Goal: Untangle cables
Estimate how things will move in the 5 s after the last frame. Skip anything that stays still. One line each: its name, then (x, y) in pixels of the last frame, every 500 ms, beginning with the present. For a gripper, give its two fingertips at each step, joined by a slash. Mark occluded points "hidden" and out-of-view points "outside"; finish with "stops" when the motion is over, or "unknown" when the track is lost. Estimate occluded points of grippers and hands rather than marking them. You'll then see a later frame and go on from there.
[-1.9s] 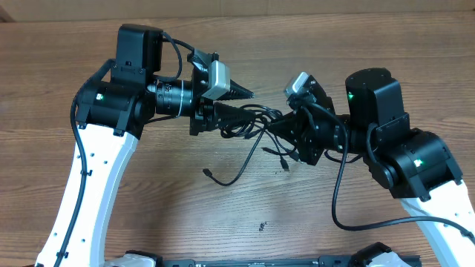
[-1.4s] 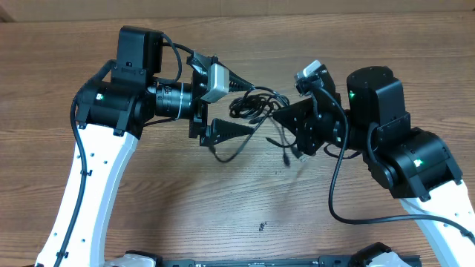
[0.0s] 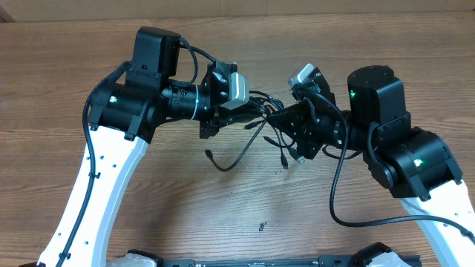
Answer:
tangled black cables: (257, 122) (257, 122) (257, 122) (258, 120) (261, 115) (263, 111) (263, 110) (260, 108) (258, 109) (255, 110) (241, 100)
robot's left gripper: (260, 106)/(260, 112) (257, 87)/(261, 114) (272, 99)/(273, 123) (273, 103)/(274, 120) (263, 96)/(266, 107) (260, 97)/(262, 104) (263, 98)/(269, 121) (266, 93)/(271, 117) (270, 105)/(270, 105) (266, 100)/(266, 100) (251, 86)/(251, 86)
robot's right gripper: (271, 118)/(271, 118) (270, 118)/(270, 118) (269, 119)/(269, 119) (271, 120)/(271, 120) (274, 116)/(274, 116) (279, 111)/(279, 111) (275, 111)/(275, 110) (272, 116)/(272, 116) (269, 120)/(269, 119) (271, 121)/(272, 120) (271, 134)/(282, 119)

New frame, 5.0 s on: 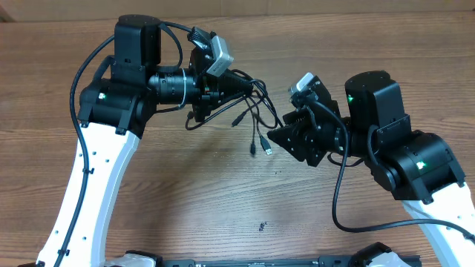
tangled black cables: (241, 100) (239, 107) (247, 108) (248, 108) (263, 143) (253, 135) (246, 138) (245, 145) (240, 151) (241, 153) (245, 153)
robot's left gripper: (251, 86)/(251, 86) (247, 93)/(247, 93) (256, 99)/(256, 99) (262, 95)/(262, 96) (260, 86)/(260, 86) (257, 86)/(257, 87) (249, 98)/(249, 99) (245, 103)/(245, 103) (241, 100)/(248, 116) (255, 125)/(258, 132) (259, 120)/(262, 127)
robot's right gripper: (271, 134)/(282, 119) (261, 121)/(278, 97) (265, 111)/(274, 99) (271, 111)/(272, 111) (276, 127)/(276, 127) (275, 123)/(275, 123) (269, 111)/(269, 111) (263, 113)/(263, 113) (261, 130)/(261, 130) (260, 127)/(260, 127) (264, 130)/(264, 130)

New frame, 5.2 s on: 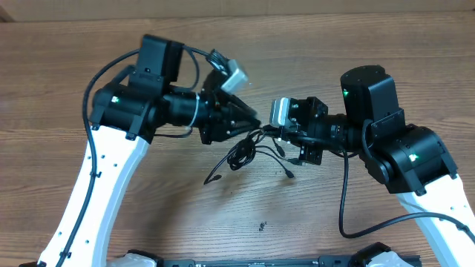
tangled black cables: (246, 153) (240, 151) (245, 158) (262, 167) (264, 167) (273, 149) (261, 149) (259, 142) (258, 137) (257, 140) (262, 145)
robot's left gripper: (256, 116)/(259, 124) (244, 113)/(251, 121) (245, 118)/(253, 126) (252, 124)/(259, 132) (249, 128)/(258, 137) (255, 126)/(272, 144) (254, 126)/(273, 142) (231, 118)/(258, 117) (230, 118)/(258, 104) (231, 124)/(258, 99) (247, 117)/(263, 103)
robot's right gripper: (264, 130)/(264, 130) (261, 126)/(261, 126) (259, 123)/(259, 123) (257, 121)/(257, 121) (260, 117)/(260, 117) (267, 107)/(267, 107) (267, 106)/(267, 106) (268, 100)/(268, 100) stops

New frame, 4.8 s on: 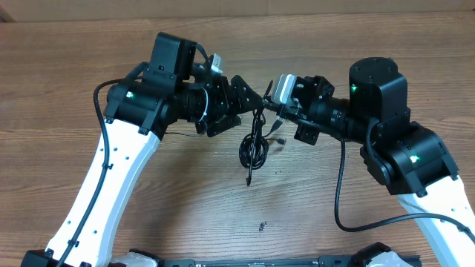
tangled black cables: (257, 143) (269, 147) (264, 145) (260, 143) (260, 143) (249, 135) (237, 135) (237, 139) (247, 141) stops
robot's left gripper: (241, 119)/(262, 102) (264, 116)/(272, 111) (269, 113)/(275, 109) (268, 111)/(271, 109) (269, 111)/(269, 111) (264, 108)/(265, 107) (242, 112)/(242, 113) (243, 122)/(243, 123) (258, 125)/(258, 125) (260, 120)/(259, 121) (248, 103)/(247, 116)
robot's right gripper: (265, 100)/(265, 100) (265, 102)/(265, 102) (265, 103)/(265, 103) (267, 101)/(267, 101) (267, 101)/(267, 101) (268, 108)/(272, 95) (262, 125)/(279, 77) (261, 126)/(278, 79) (262, 124)/(265, 110) (264, 119)/(264, 119) (262, 125)/(262, 125)

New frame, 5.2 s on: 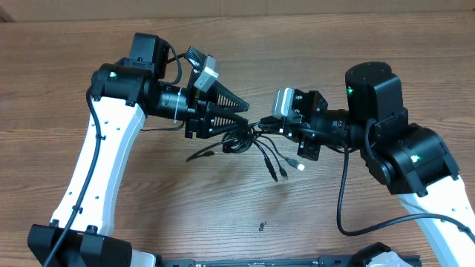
tangled black cables: (245, 142) (243, 140) (240, 138) (239, 137) (240, 137) (237, 125) (237, 122) (236, 110) (226, 152) stops
robot's left gripper: (247, 107)/(246, 120) (245, 120)/(245, 124) (245, 120)/(245, 121) (245, 121)/(245, 121) (246, 117)/(246, 117) (249, 100)/(249, 100) (249, 95)/(249, 95) (246, 84)/(246, 85) (246, 85)/(246, 85) (219, 126)/(231, 143) (203, 142)/(213, 166)
robot's right gripper: (262, 122)/(262, 122) (261, 120)/(261, 120) (258, 134)/(262, 108) (257, 134)/(262, 105) (258, 129)/(260, 117) (259, 138)/(261, 126) (255, 144)/(255, 134) (258, 137)/(259, 128) (263, 114)/(267, 105) (268, 124)/(275, 106) (268, 124)/(276, 106)

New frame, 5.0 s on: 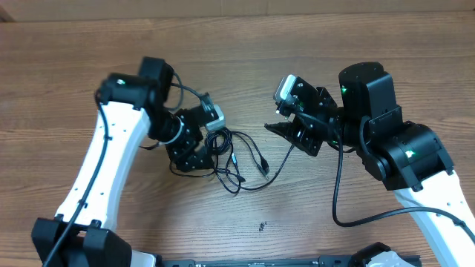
robot's left gripper: (203, 142)/(213, 166) (205, 139)/(214, 172) (207, 148)/(212, 167) (210, 145)/(216, 169) (212, 154)/(216, 171) (217, 160)/(219, 171) (221, 162)/(223, 171) (221, 163)/(222, 171) (219, 170)/(220, 175) (220, 172)/(220, 172) (219, 162)/(219, 162)

